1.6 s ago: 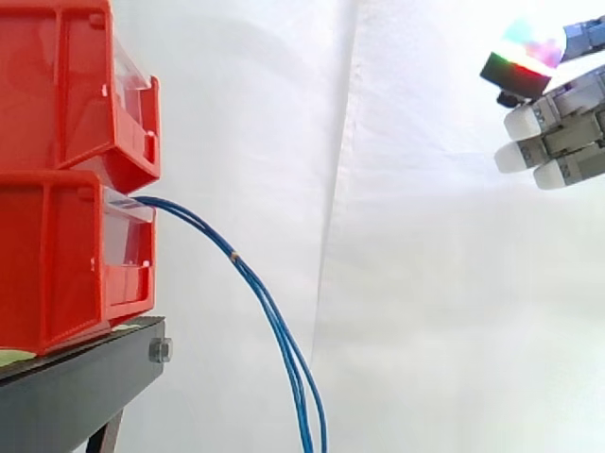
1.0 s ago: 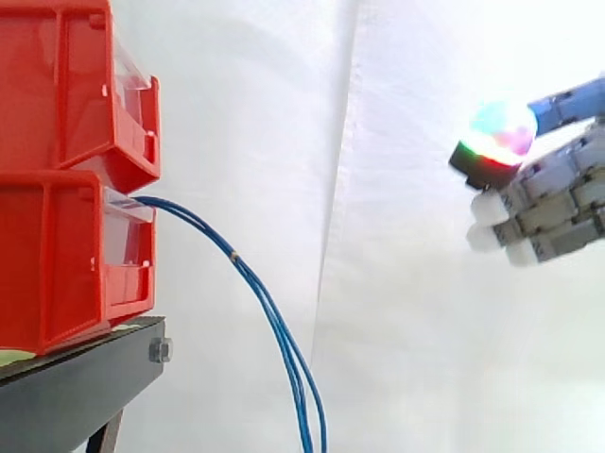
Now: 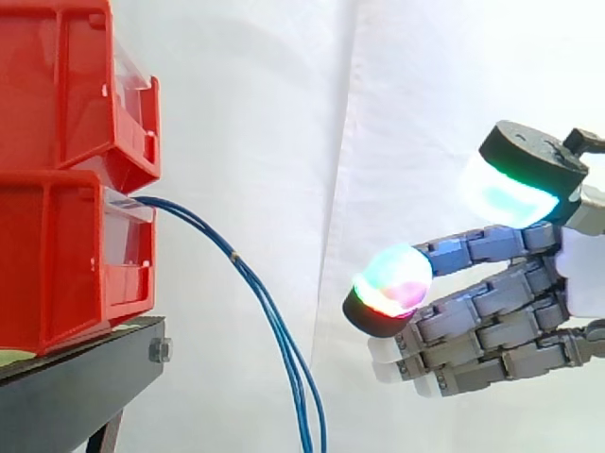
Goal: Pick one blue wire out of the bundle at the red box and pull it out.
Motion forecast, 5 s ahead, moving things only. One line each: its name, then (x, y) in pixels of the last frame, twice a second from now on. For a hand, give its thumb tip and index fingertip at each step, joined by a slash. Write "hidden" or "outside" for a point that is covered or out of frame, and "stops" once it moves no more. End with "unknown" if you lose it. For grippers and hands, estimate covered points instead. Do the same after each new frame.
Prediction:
blue wire bundle: (262, 293) (262, 293) (262, 293) (262, 293) (267, 290) (270, 287) (269, 287) (270, 285) (276, 282) (299, 270) (293, 268)
five-fingered robot hand: (487, 189)/(385, 283) (427, 233)/(332, 316) (368, 277)/(280, 349) (323, 289)/(243, 353) (289, 253)/(223, 316) (275, 242)/(219, 299) (270, 251)/(219, 297) (268, 247)/(219, 292) (267, 237)/(222, 282) (264, 216)/(236, 264) (262, 221)/(234, 263)

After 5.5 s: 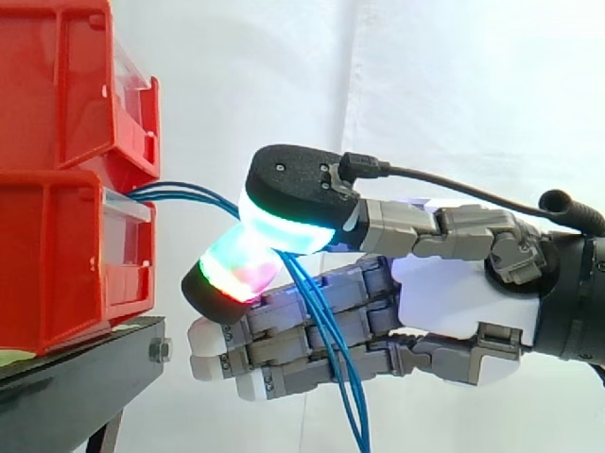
blue wire bundle: (292, 267) (293, 265) (300, 264) (297, 263) (312, 260) (309, 261) (309, 261) (306, 263) (305, 263) (313, 261) (316, 262)
five-fingered robot hand: (261, 223)/(234, 263) (260, 218)/(236, 259) (262, 212)/(240, 257) (268, 220)/(241, 257) (274, 176)/(247, 255) (264, 204)/(247, 255) (264, 203)/(248, 254) (262, 206)/(245, 255) (264, 204)/(246, 256) (268, 191)/(250, 253) (264, 201)/(249, 255)

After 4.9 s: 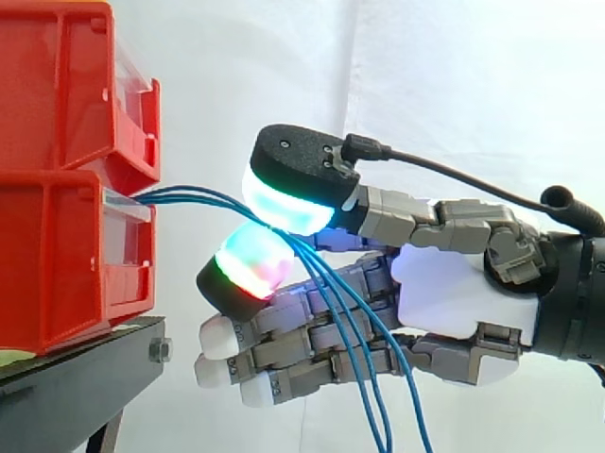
blue wire bundle: (315, 262) (320, 261) (316, 260) (312, 258) (317, 255) (320, 256) (319, 258) (320, 256) (333, 253) (330, 253) (327, 253)
five-fingered robot hand: (264, 202)/(249, 256) (265, 197)/(251, 253) (265, 200)/(251, 251) (265, 203)/(252, 248) (272, 200)/(258, 245) (275, 194)/(256, 246) (273, 195)/(256, 249) (276, 194)/(258, 247) (275, 179)/(264, 241) (281, 187)/(265, 243) (286, 188)/(264, 244)

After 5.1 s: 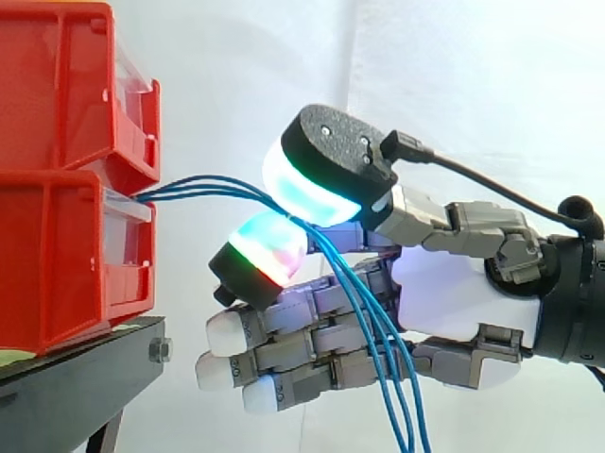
blue wire bundle: (327, 253) (325, 254) (321, 255) (312, 261) (301, 267) (296, 270) (295, 271) (291, 273) (290, 275) (285, 277) (284, 278)
five-fingered robot hand: (287, 188)/(264, 244) (290, 167)/(258, 242) (276, 184)/(258, 242) (273, 196)/(252, 249) (272, 206)/(244, 258) (272, 215)/(241, 263) (269, 226)/(243, 263) (265, 234)/(239, 265) (262, 235)/(237, 266) (261, 235)/(232, 266) (262, 240)/(232, 267)

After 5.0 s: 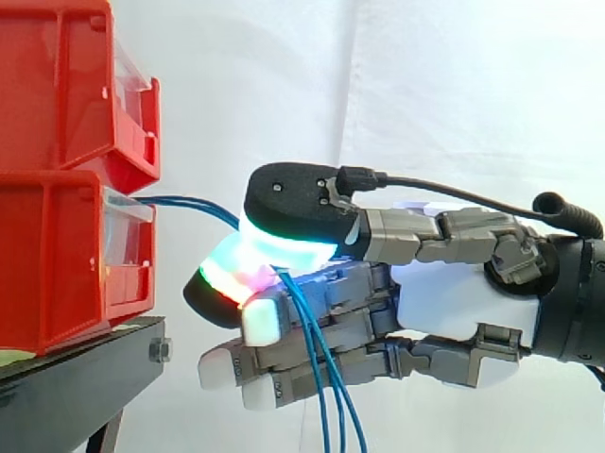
blue wire bundle: (284, 278) (286, 278) (295, 276) (303, 274) (295, 274) (303, 272) (307, 271) (302, 271) (302, 273) (306, 281) (290, 283)
five-fingered robot hand: (262, 240)/(232, 267) (265, 245)/(232, 266) (271, 232)/(241, 263) (263, 217)/(246, 261) (266, 232)/(242, 265) (268, 222)/(245, 260) (265, 216)/(247, 257) (267, 221)/(246, 259) (262, 210)/(244, 260) (262, 223)/(242, 267) (261, 236)/(238, 269)

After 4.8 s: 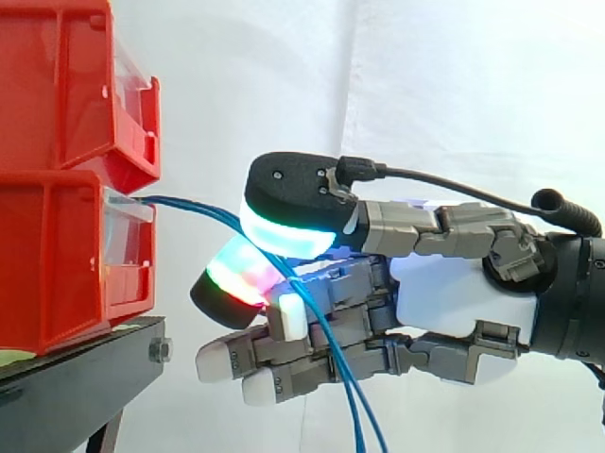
blue wire bundle: (294, 281) (283, 285) (278, 286) (278, 286) (278, 285) (276, 282) (278, 281) (282, 280) (279, 280) (271, 284) (268, 284)
five-fingered robot hand: (261, 228)/(239, 269) (261, 248)/(236, 269) (260, 252)/(235, 268) (260, 253)/(233, 267) (272, 237)/(232, 267) (265, 244)/(232, 263) (263, 239)/(234, 261) (264, 230)/(237, 260) stops

